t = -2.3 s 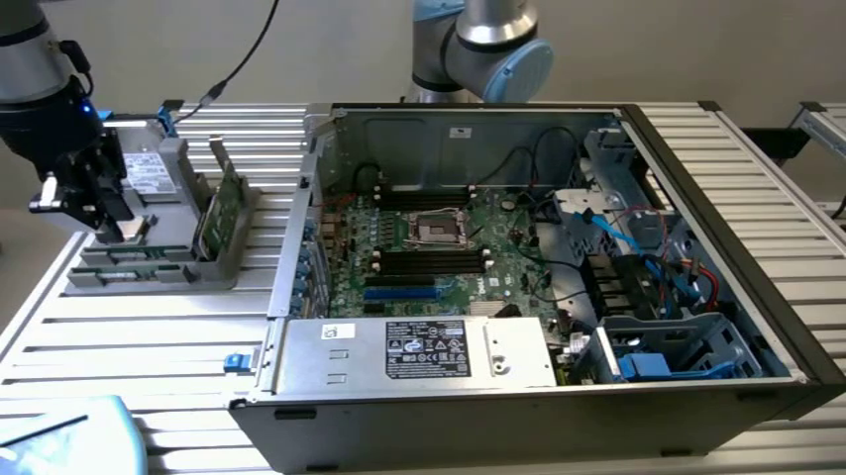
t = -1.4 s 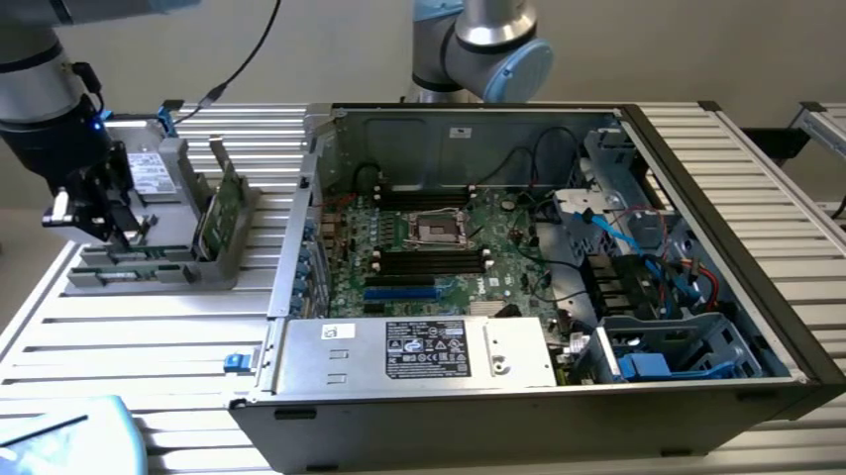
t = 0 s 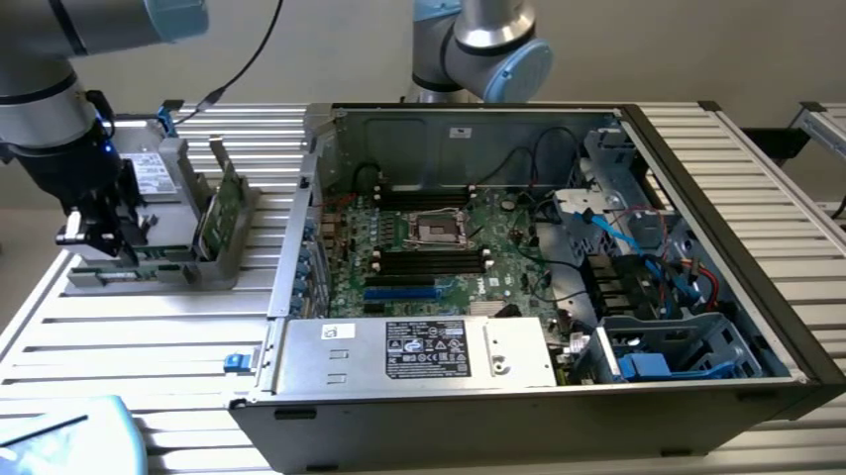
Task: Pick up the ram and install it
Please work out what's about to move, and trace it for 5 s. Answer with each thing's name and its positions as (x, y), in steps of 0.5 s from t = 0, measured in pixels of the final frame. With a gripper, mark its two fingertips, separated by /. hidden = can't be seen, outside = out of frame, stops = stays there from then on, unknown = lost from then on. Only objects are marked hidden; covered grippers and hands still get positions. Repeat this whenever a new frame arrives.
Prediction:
gripper: (137, 243)/(128, 263) (137, 248)/(129, 268) (139, 253)/(131, 272) (142, 257)/(134, 277) (143, 260)/(136, 279) stops

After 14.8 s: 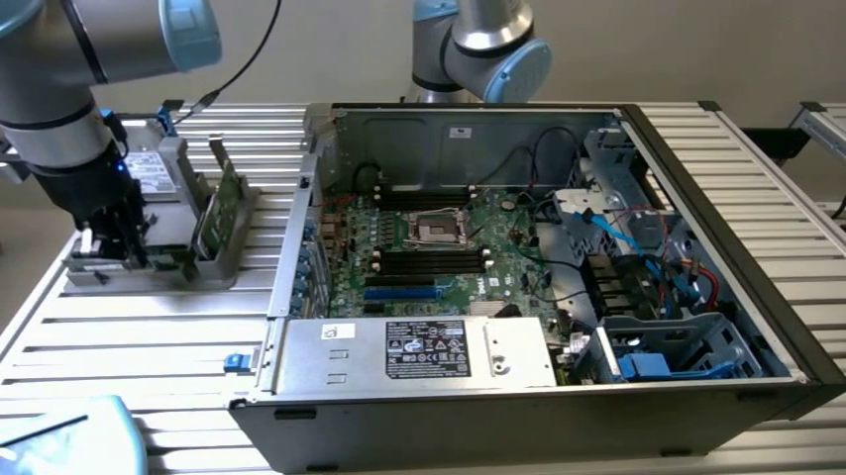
green RAM stick: (122, 264) (120, 262) (118, 260) (116, 257) (114, 253) (109, 248) (105, 242) (100, 236) (96, 230) (91, 224) (87, 217)
gripper: (136, 262)/(135, 264) (135, 261)/(134, 263) (134, 259)/(133, 261) (131, 256)/(130, 258) (129, 252)/(128, 254) (125, 247)/(124, 249) (121, 240)/(120, 243) (117, 235)/(116, 237) (114, 229)/(113, 232) (109, 222)/(108, 225) (105, 216)/(104, 219)

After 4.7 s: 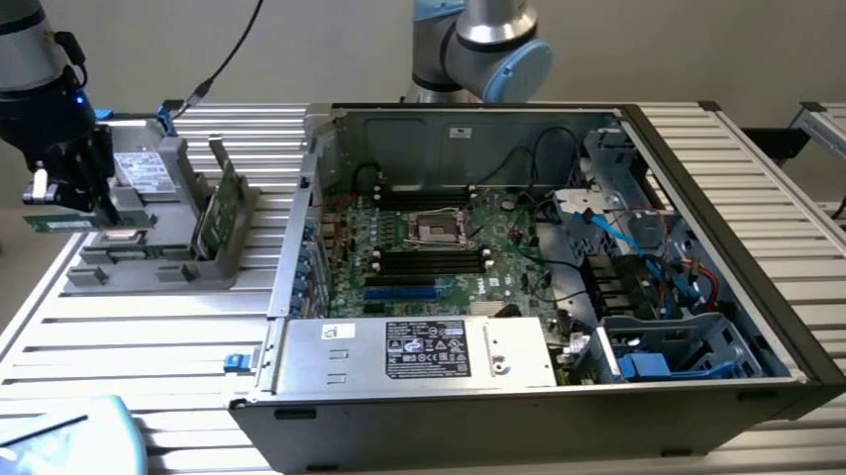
green RAM stick: (89, 222) (86, 215) (84, 207) (81, 200) (82, 193) (85, 187) (86, 180) (90, 174) (95, 170) (108, 164) (121, 157)
gripper: (107, 219)/(106, 222) (105, 215)/(103, 217) (102, 207)/(101, 209) (103, 199)/(101, 201) (104, 192)/(102, 194) (107, 186)/(106, 188) (110, 179)/(108, 182) (111, 172)/(109, 174) (118, 169)/(116, 172) (128, 164)/(127, 166) (142, 156)/(141, 159)

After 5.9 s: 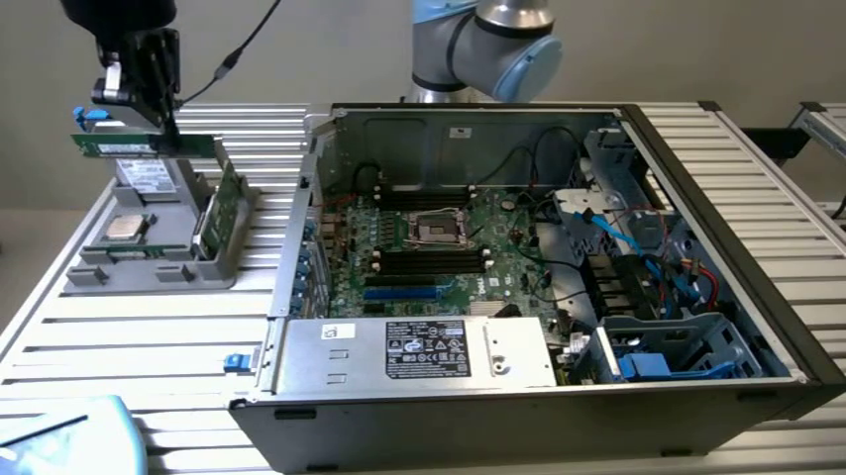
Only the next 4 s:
green RAM stick: (144, 145) (166, 137) (188, 129) (204, 126) (223, 123) (244, 120) (265, 116) (287, 111) (309, 106)
gripper: (168, 145)/(167, 147) (189, 137)/(188, 140) (211, 129)/(210, 131) (227, 125)/(226, 128) (246, 124)/(245, 126) (266, 121)/(266, 123) (287, 116)/(286, 119) (308, 111)/(308, 114) (331, 106)/(330, 109)

